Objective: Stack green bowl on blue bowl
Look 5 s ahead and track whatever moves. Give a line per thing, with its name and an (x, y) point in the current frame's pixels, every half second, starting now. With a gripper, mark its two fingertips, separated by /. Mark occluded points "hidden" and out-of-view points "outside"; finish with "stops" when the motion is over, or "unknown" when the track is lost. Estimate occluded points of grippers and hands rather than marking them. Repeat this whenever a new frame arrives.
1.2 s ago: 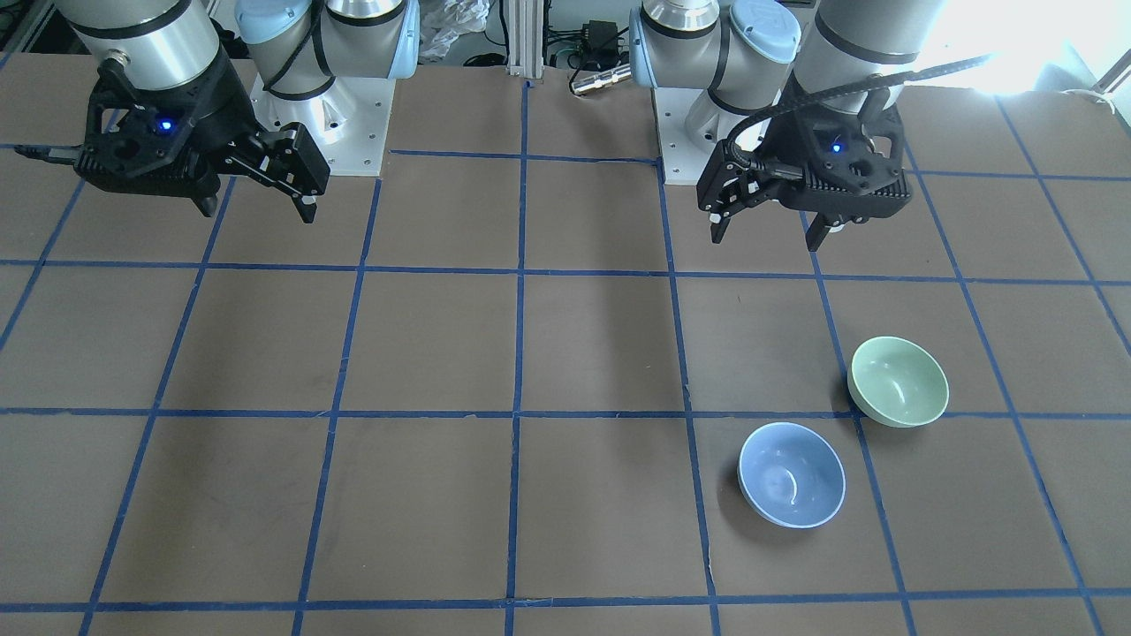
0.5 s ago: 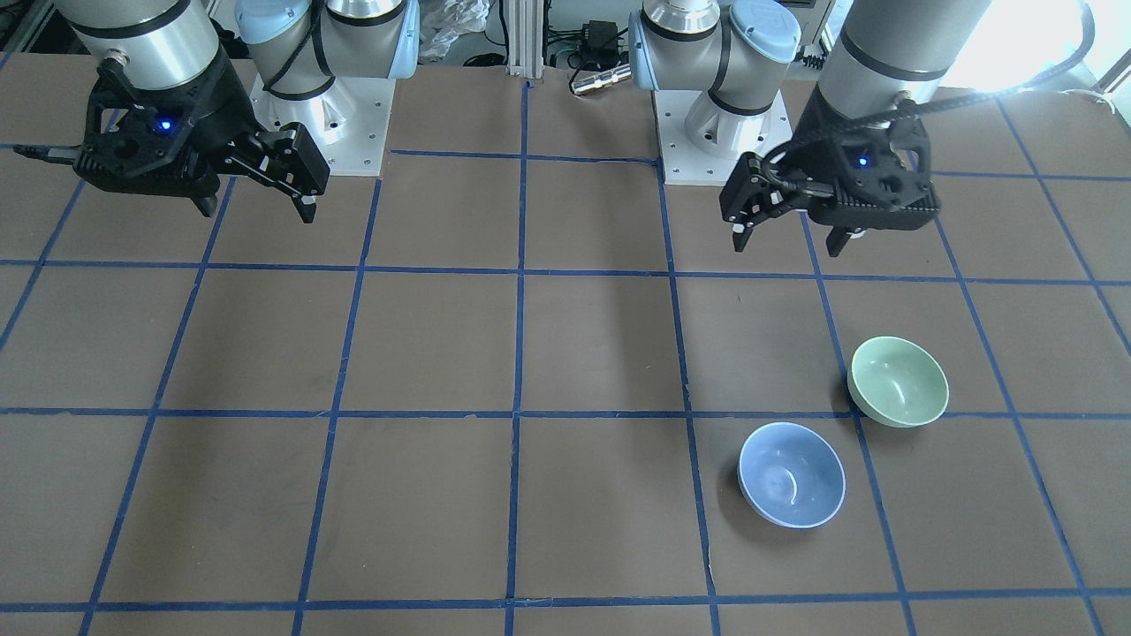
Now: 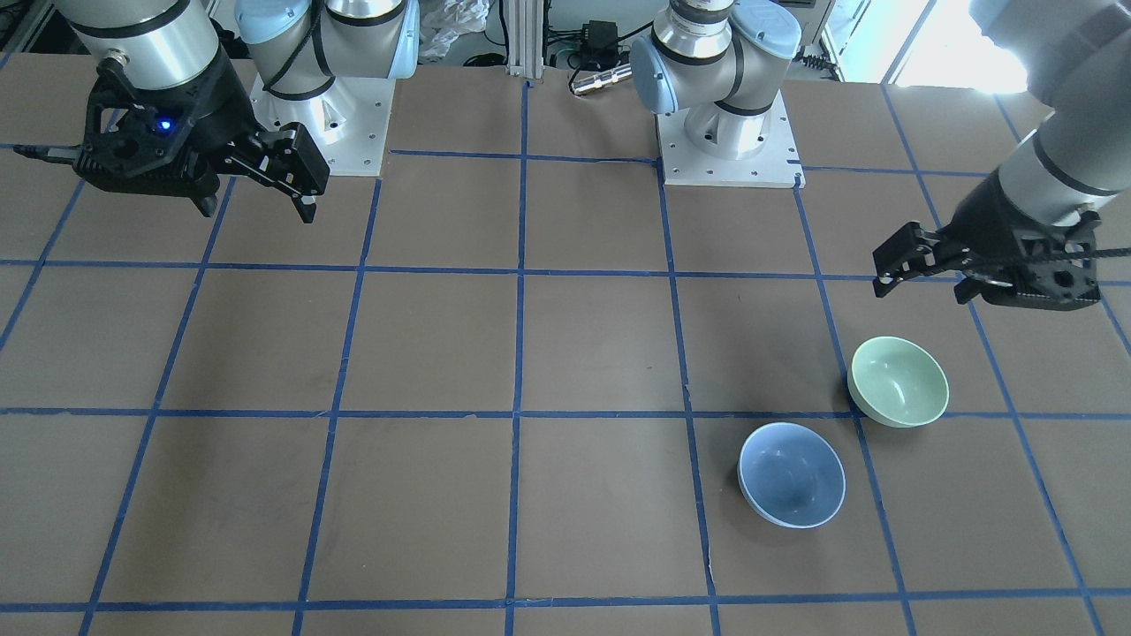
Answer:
green bowl: (898, 382) (898, 382) (898, 382) (898, 382) (908, 384) (921, 387) (935, 390) (895, 410) (855, 429) (824, 446) (817, 453)
robot's left gripper: (950, 297)/(876, 291) (1002, 332)/(936, 327) (1008, 366)/(948, 361) (973, 381)/(917, 376) (942, 382)/(916, 380) (937, 382)/(934, 382) (973, 395)/(970, 394) (937, 411)/(934, 411) (881, 428)/(877, 428) (863, 445)/(860, 445) (858, 454)/(855, 454)

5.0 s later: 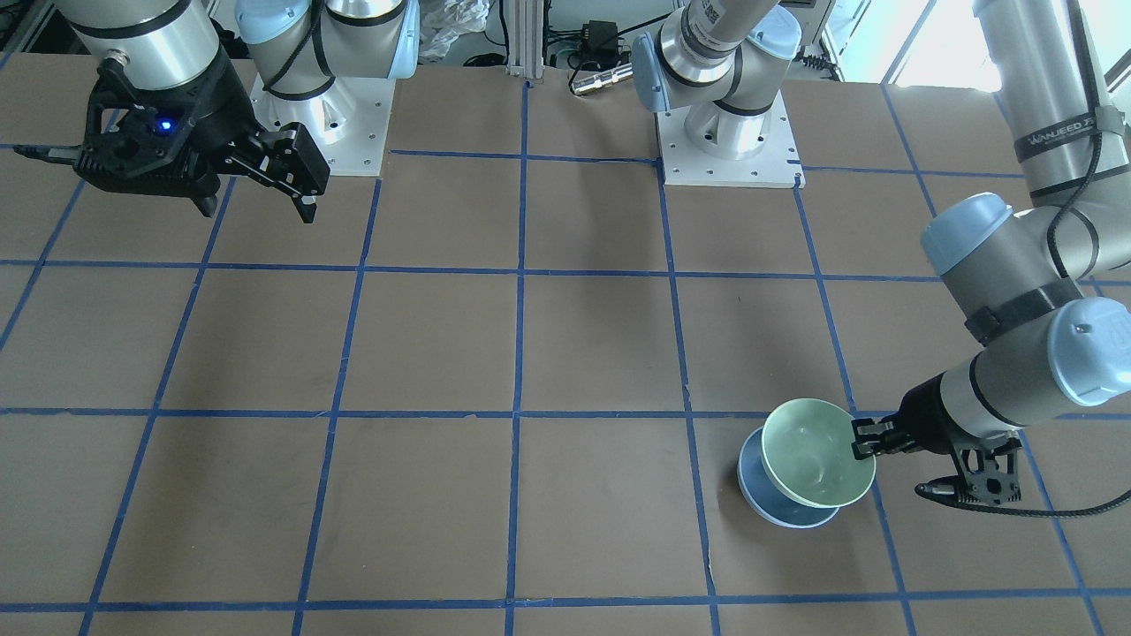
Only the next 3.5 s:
green bowl: (816, 454) (809, 461) (801, 468) stops
robot's left gripper: (858, 455)/(855, 455) (857, 462)/(854, 462) (848, 465)/(843, 465) (867, 464)/(828, 465) (868, 427)/(802, 426) (812, 309)/(732, 312) (804, 223)/(715, 225) (809, 217)/(721, 219)

